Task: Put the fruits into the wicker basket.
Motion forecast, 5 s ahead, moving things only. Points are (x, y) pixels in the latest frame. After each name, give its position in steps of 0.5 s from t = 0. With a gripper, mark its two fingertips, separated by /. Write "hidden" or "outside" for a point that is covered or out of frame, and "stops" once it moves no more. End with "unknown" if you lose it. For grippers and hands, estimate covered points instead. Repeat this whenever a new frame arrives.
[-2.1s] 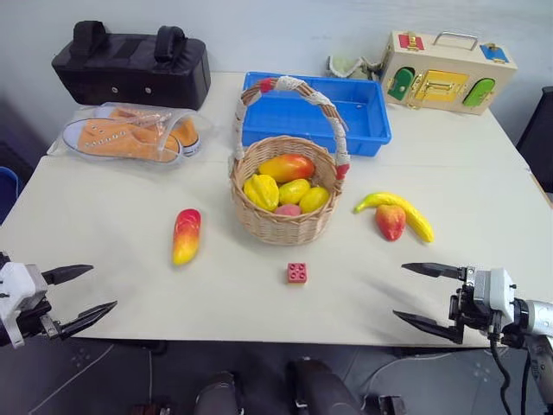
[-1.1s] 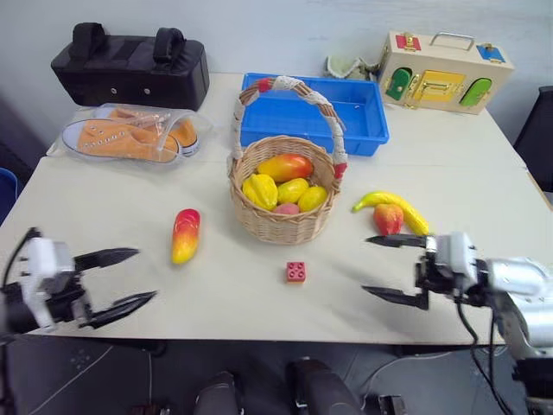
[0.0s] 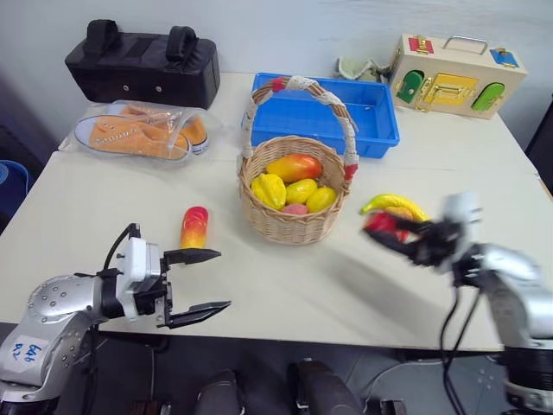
red toy brick: (381, 223) (455, 211) (471, 218) (478, 224) (486, 230) (489, 231) (491, 232) (491, 232) (491, 232) (484, 228) (483, 226)
red and yellow mango: (194, 234) (186, 236) (178, 239) (185, 237) (192, 234) (186, 210) (199, 190) (239, 189) (280, 187) stops
red and orange peach: (397, 223) (389, 220) (381, 216) (388, 220) (395, 223) (397, 225) (398, 226) (398, 226) (398, 226) (393, 223) (392, 222)
yellow banana: (408, 210) (401, 207) (392, 203) (399, 207) (406, 210) (409, 211) (410, 212) (410, 212) (410, 212) (405, 210) (404, 209)
wicker basket: (295, 177) (286, 177) (276, 176) (285, 177) (293, 178) (294, 178) (296, 178) (296, 178) (296, 178) (291, 178) (289, 177)
left gripper: (221, 253)/(232, 302) (211, 231)/(225, 277) (159, 215)/(181, 251) (160, 215)/(177, 233) (161, 215)/(173, 216) (175, 213)/(189, 220) (170, 198)/(186, 214) (169, 186)/(186, 212) (167, 174)/(186, 210) (178, 206)/(193, 243) (211, 220)/(221, 261)
right gripper: (373, 216)/(363, 229) (455, 190)/(432, 204) (479, 171)/(447, 195) (408, 192)/(388, 232) (337, 214)/(328, 270) (351, 214)/(337, 267) (380, 221)/(358, 267) (422, 238)/(392, 273) (464, 255)/(425, 280) (454, 244)/(417, 263) (406, 199)/(378, 218)

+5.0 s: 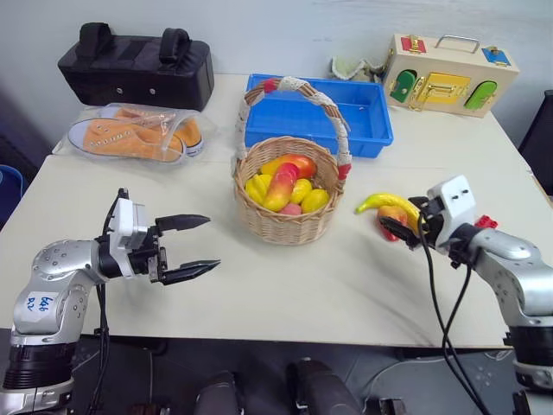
red and orange peach: (392, 222) (388, 222) (348, 199) (316, 198) (312, 201) (312, 201) (312, 201) (311, 201) (306, 201) (303, 200) (312, 199)
yellow banana: (404, 209) (400, 207) (399, 207) (401, 207) (403, 207) (405, 207) (404, 207) (404, 207) (371, 222) (326, 219) (274, 145)
left gripper: (211, 220)/(221, 261) (205, 216)/(218, 258) (200, 210)/(215, 252) (187, 200)/(207, 240) (181, 200)/(201, 239) (186, 203)/(205, 243) (193, 206)/(209, 248) (200, 209)/(213, 253) (193, 205)/(209, 247) (182, 196)/(202, 235) (176, 189)/(200, 225)
right gripper: (406, 199)/(378, 218) (393, 206)/(373, 218) (343, 175)/(333, 203) (305, 168)/(290, 203) (295, 166)/(274, 205) (335, 182)/(317, 217) (373, 189)/(354, 216) (410, 196)/(391, 215) (381, 214)/(369, 230) (341, 211)/(331, 228) (290, 148)/(282, 163)

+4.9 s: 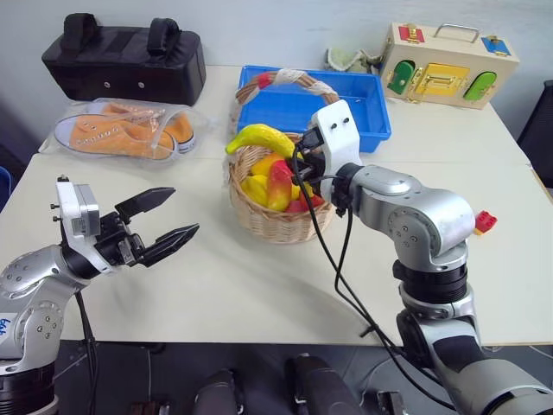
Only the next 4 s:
red and yellow mango: (279, 185) (276, 187) (277, 188) (281, 190) (281, 190) (281, 191) (327, 186) (392, 182) (429, 188)
red and orange peach: (312, 199) (309, 198) (311, 198) (315, 200) (315, 200) (315, 201) (359, 204) (416, 207) (446, 215)
yellow banana: (273, 144) (277, 156) (282, 161) (288, 162) (289, 162) (290, 165) (338, 162) (409, 163) (448, 173)
wicker basket: (286, 173) (283, 174) (284, 175) (288, 176) (289, 176) (290, 177) (342, 173) (414, 176) (450, 186)
left gripper: (175, 189)/(200, 225) (177, 189)/(202, 224) (179, 190)/(200, 226) (178, 194)/(192, 230) (197, 193)/(208, 234) (204, 197)/(216, 238) (211, 193)/(223, 235) (205, 199)/(215, 237) (193, 210)/(203, 246)
right gripper: (289, 147)/(284, 161) (291, 154)/(266, 176) (349, 186)/(321, 212) (453, 215)/(425, 243) (362, 151)/(352, 188) (320, 154)/(318, 172) (381, 161)/(376, 170) (462, 178)/(442, 193) (518, 207)/(480, 234)

